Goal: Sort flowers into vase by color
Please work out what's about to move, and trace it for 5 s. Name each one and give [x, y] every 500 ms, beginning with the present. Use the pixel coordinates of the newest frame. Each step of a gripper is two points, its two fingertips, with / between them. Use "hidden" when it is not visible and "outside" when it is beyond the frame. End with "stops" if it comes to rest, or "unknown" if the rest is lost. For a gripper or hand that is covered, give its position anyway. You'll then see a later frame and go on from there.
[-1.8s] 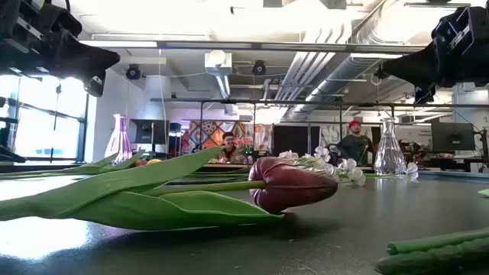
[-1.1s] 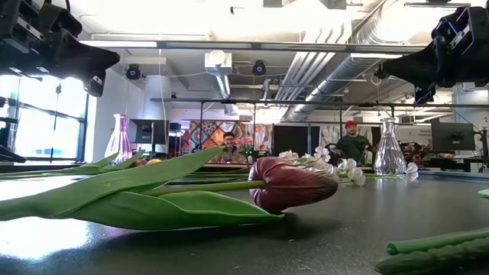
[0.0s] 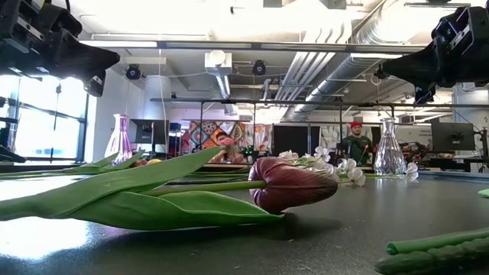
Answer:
white flower bunch: [330, 169] [330, 169] [330, 169] [330, 169] [330, 169] [330, 169] [330, 169] [329, 169] [327, 168] [326, 167] [325, 157]
left gripper: [120, 57]/[118, 60] [121, 48]/[119, 52] [127, 52]/[126, 57] [142, 70]/[146, 84] [185, 81]/[188, 94] [231, 124]/[231, 134] [262, 144]/[253, 151] [279, 160]/[264, 166] [274, 168]/[263, 173] [270, 171]/[266, 173] [267, 163]/[263, 166]
right gripper: [381, 65]/[382, 70] [380, 54]/[380, 61] [375, 87]/[377, 95] [351, 89]/[355, 99] [349, 103]/[354, 113] [352, 100]/[355, 111] [353, 110]/[358, 120] [354, 119]/[359, 128] [352, 119]/[357, 129] [348, 108]/[352, 118] [343, 80]/[345, 96]

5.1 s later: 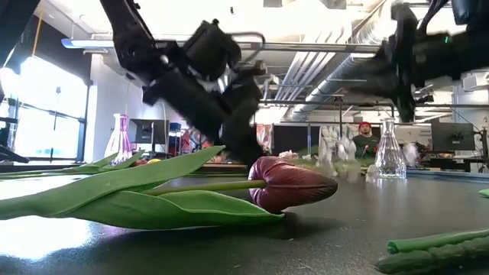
white flower bunch: [325, 155] [296, 98] [275, 47] [272, 33] [271, 30] [290, 33] [329, 34] [353, 34] [376, 34] [391, 35] [394, 36]
left gripper: [266, 162]/[263, 165] [270, 93]/[267, 97] [258, 53]/[256, 57] [263, 36]/[262, 40] [266, 40]/[264, 45] [263, 65]/[260, 77] [258, 98]/[253, 110] [257, 101]/[252, 113] [256, 104]/[251, 116] stops
right gripper: [342, 75]/[343, 92] [348, 20]/[345, 36] [317, 47]/[321, 63] [279, 26]/[286, 48] [261, 26]/[267, 41] [272, 47]/[274, 51] [319, 56]/[322, 58] [343, 55]/[346, 57] [366, 53]/[370, 55] [382, 52]/[385, 54] [385, 53]/[388, 55]

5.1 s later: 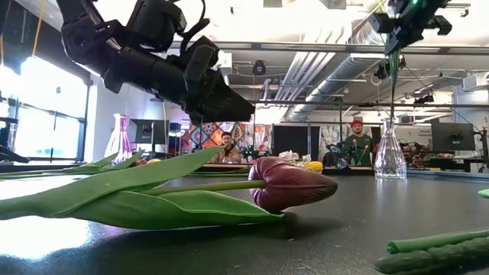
white flower bunch: [394, 37] [394, 44] [394, 52] [394, 65] [395, 85] [395, 94] stops
left gripper: [254, 107]/[249, 119] [250, 117]/[243, 126] [246, 127]/[236, 134] [244, 130]/[234, 137] [245, 129]/[235, 136] [245, 129]/[235, 137] [244, 132]/[235, 140] [243, 133]/[235, 142] [247, 130]/[238, 138] [243, 137]/[233, 141] [241, 153]/[229, 156]
right gripper: [385, 53]/[389, 55] [382, 58]/[395, 57] [378, 63]/[401, 59] [380, 73]/[405, 69] [390, 89]/[409, 86] [403, 97]/[420, 98] [395, 115]/[411, 117] [367, 131]/[380, 139] [345, 129]/[359, 144] [342, 120]/[357, 136] [342, 117]/[357, 131]

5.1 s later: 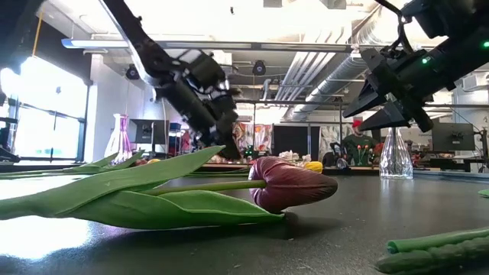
white flower bunch: [274, 165] [274, 162] [277, 152] [282, 141] [285, 110] [287, 64] [292, 33] [293, 23] [296, 23] [313, 26] [347, 24]
left gripper: [241, 157]/[228, 159] [239, 169]/[234, 170] [248, 157]/[244, 159] [259, 140]/[255, 142] [266, 111]/[263, 114] [265, 72]/[263, 76] [267, 45]/[265, 50] [267, 31]/[265, 40] [262, 55]/[259, 64] [255, 88]/[252, 95] [252, 97]/[248, 104]
right gripper: [342, 116]/[358, 130] [342, 119]/[357, 132] [343, 114]/[357, 128] [344, 109]/[357, 122] [340, 91]/[351, 107] [328, 59]/[337, 80] [312, 31]/[315, 55] [274, 19]/[280, 42] [261, 33]/[266, 47] [285, 50]/[287, 54] [328, 47]/[332, 49]

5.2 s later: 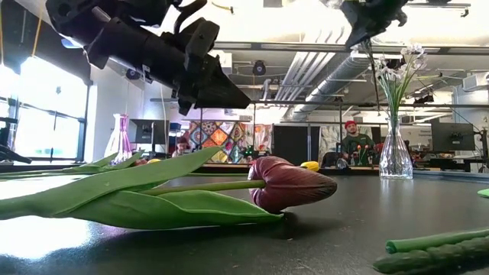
white flower bunch: [395, 95] [396, 95] [397, 96] [399, 96] [408, 95] [416, 95] stops
white flower bunch: [361, 23] [372, 36] [379, 51] [386, 66] [393, 74] [399, 78] [399, 76] [397, 70] [394, 70] stops
clear glass vase: [396, 152] [396, 152] [396, 152] [398, 152] [408, 153] [416, 153] stops
left gripper: [251, 100]/[246, 108] [251, 100]/[246, 108] [251, 100]/[246, 108] [251, 100]/[246, 108] [251, 100]/[246, 108] [250, 100]/[246, 108] [250, 101]/[245, 108] [249, 101]/[245, 108] [249, 101]/[245, 108] [248, 104]/[243, 111] [244, 112]/[239, 119]
right gripper: [345, 45]/[349, 47] [356, 55]/[359, 57] [363, 68]/[367, 70] [369, 83]/[373, 84] [377, 89]/[381, 90] [383, 93]/[389, 94] [379, 91]/[398, 89] [381, 84]/[402, 78] [393, 85]/[410, 86] [410, 95]/[424, 98] [436, 118]/[448, 119]

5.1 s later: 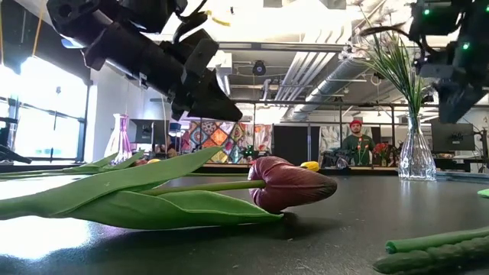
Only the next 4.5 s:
dark red tulip: [170, 193] [170, 193] [170, 193] [170, 193] [170, 193] [170, 193] [167, 192] [157, 188] stops
flower with smooth green stem: [439, 241] [439, 241] [439, 241] [439, 241] [436, 238] [434, 234] [425, 226] [393, 199] [395, 195] [397, 192]
flower bunch with dark green stem: [436, 258] [436, 258] [436, 258] [436, 258] [434, 254] [433, 251] [427, 240] [401, 202] [413, 136] [425, 70]
left gripper: [243, 114]/[238, 121] [243, 114]/[238, 121] [247, 105]/[241, 113] [287, 86]/[282, 98] outside outside outside [487, 197]/[480, 197] [483, 130]/[474, 133] [479, 63]/[469, 68]
right gripper: [441, 122]/[452, 123] [405, 107]/[410, 112] [366, 53]/[371, 64] [378, 79]/[381, 93] outside outside outside outside outside outside

